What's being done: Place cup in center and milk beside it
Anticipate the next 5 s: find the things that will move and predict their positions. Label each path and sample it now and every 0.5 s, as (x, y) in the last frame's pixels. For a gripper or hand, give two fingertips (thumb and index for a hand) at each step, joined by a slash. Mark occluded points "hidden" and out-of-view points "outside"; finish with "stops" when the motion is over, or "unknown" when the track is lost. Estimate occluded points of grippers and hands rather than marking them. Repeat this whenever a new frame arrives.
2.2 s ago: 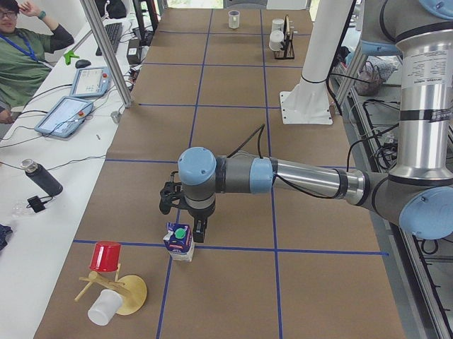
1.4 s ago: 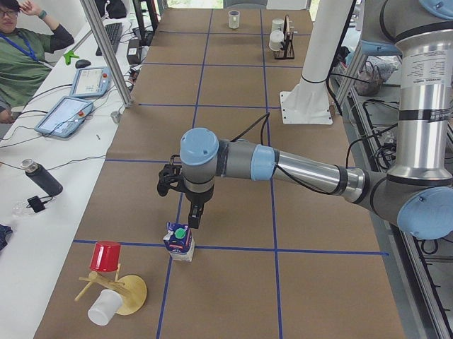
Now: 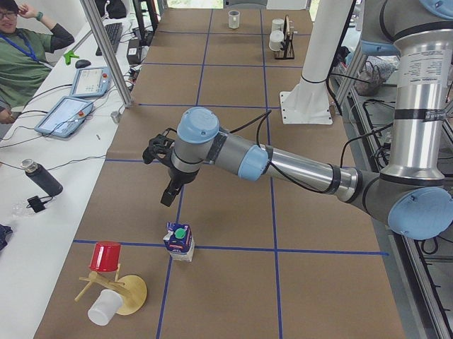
white mug: (234, 20) (234, 20) (234, 20) (234, 20) (234, 20) (232, 17) (230, 14) (220, 19) (205, 27) (210, 51) (218, 77)
hand on the left: (12, 116)/(13, 121) (12, 116)/(13, 121) (12, 116)/(13, 121) (12, 116)/(13, 121) (12, 116)/(13, 121) (12, 116)/(13, 121) (12, 116)/(13, 121) (13, 86)/(16, 90) (14, 43)/(19, 46) (30, 51)/(34, 54) (49, 71)/(52, 75)
hand on the right: (19, 13)/(18, 7) (18, 15)/(17, 8) (17, 14)/(17, 8) (17, 13)/(16, 7) (16, 13)/(14, 8) (16, 14)/(14, 9) (16, 15)/(14, 10) (17, 12)/(17, 6) (19, 7)/(22, 2) (29, 24)/(30, 19) (40, 46)/(38, 41)
robot's left gripper: (168, 203)/(183, 181) (169, 203)/(184, 182) (171, 205)/(185, 183) (172, 205)/(186, 183) (174, 210)/(188, 187) (175, 211)/(189, 189) (176, 211)/(189, 188) (176, 211)/(189, 188) (176, 211)/(189, 189) (176, 214)/(189, 191) (177, 217)/(189, 194)
robot's right gripper: (228, 6)/outside (228, 12)/(227, 6) (233, 20)/(231, 14) (240, 22)/(236, 17) (240, 23)/(237, 19) (239, 22)/(238, 22) (237, 17)/(236, 17) (224, 10)/(224, 10) (206, 22)/(206, 22) (204, 52)/(204, 52) (216, 76)/(217, 76)

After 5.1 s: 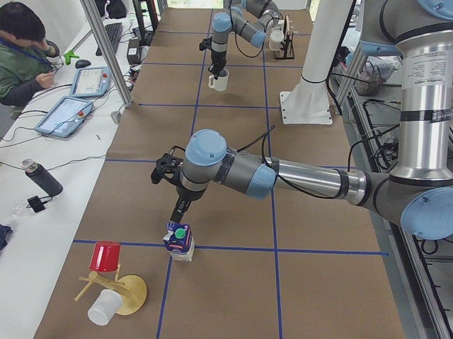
white mug: (219, 81) (221, 88) (223, 95) (224, 99) stops
hand on the right: (42, 48)/(39, 44) (41, 43)/(38, 39) (40, 38)/(37, 33) (39, 35)/(36, 30) (39, 34)/(37, 28) (37, 34)/(35, 28) (35, 34)/(34, 28) (35, 31)/(36, 22) (36, 27)/(37, 17) (34, 26)/(36, 15) (33, 29)/(34, 19)
robot's left gripper: (177, 218)/(189, 194) (177, 220)/(189, 197) (177, 220)/(189, 197) (177, 220)/(189, 197) (177, 220)/(189, 197) (177, 227)/(188, 203) (173, 234)/(181, 208) (164, 243)/(170, 216) (167, 241)/(174, 216) (167, 249)/(175, 224) (168, 244)/(174, 226)
robot's right gripper: (217, 79)/(217, 78) (219, 94)/(220, 93) (222, 97)/(222, 97) (222, 99)/(223, 98) (210, 85)/(216, 80) (192, 49)/(197, 41) (195, 14)/(195, 6) (216, 3)/outside (221, 2)/outside stops

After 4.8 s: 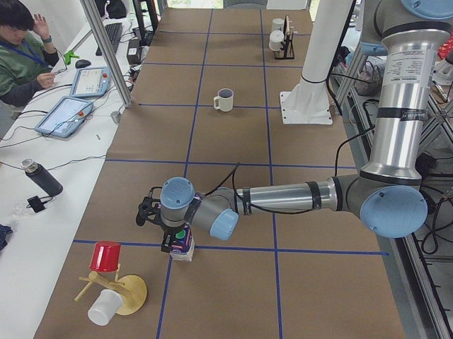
milk carton with green cap: (180, 243) (181, 235) (182, 227) (183, 208) (183, 179) (190, 152) (204, 129) (217, 110) (222, 108) stops
hand on the right: (33, 25)/(35, 14) (34, 33)/(33, 26) (34, 41)/(31, 38) (35, 44)/(31, 42) (36, 42)/(33, 40) (37, 42)/(33, 40) (37, 42)/(34, 40) (38, 42)/(34, 40) (38, 42)/(34, 40) (37, 39)/(34, 36) (36, 32)/(35, 26)
robot's left gripper: (167, 248)/(175, 225) (168, 242)/(174, 226) (170, 230)/(175, 218) (170, 208)/(174, 196) (174, 175)/(177, 165) (179, 136)/(181, 127) (200, 111)/(201, 104) (214, 102)/(214, 95) (220, 98)/(221, 92) (222, 99)/(222, 92) (221, 99)/(222, 86)

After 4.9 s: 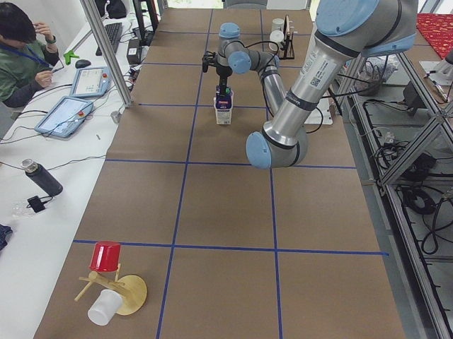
hand on the left: (50, 71)/(52, 73) (43, 65)/(46, 67) (35, 60)/(40, 61) (29, 54)/(33, 54) (26, 51)/(31, 50) (24, 48)/(29, 47) (37, 56)/(41, 56) (49, 63)/(53, 65) (54, 66)/(58, 69) stops
hand on the right: (35, 30)/(34, 25) (41, 39)/(41, 34) (43, 45)/(44, 40) (41, 43)/(40, 38) (40, 41)/(40, 35) (39, 37)/(40, 32) (36, 29)/(35, 24) (32, 20)/(30, 16) (30, 21)/(25, 14) (27, 25)/(21, 17) (23, 28)/(18, 21)
robot's left gripper: (221, 99)/(222, 86) (213, 99)/(215, 87) (188, 122)/(195, 109) (162, 176)/(176, 159) (179, 229)/(190, 207) (193, 244)/(202, 220) (196, 242)/(205, 218) (199, 244)/(208, 220) stops

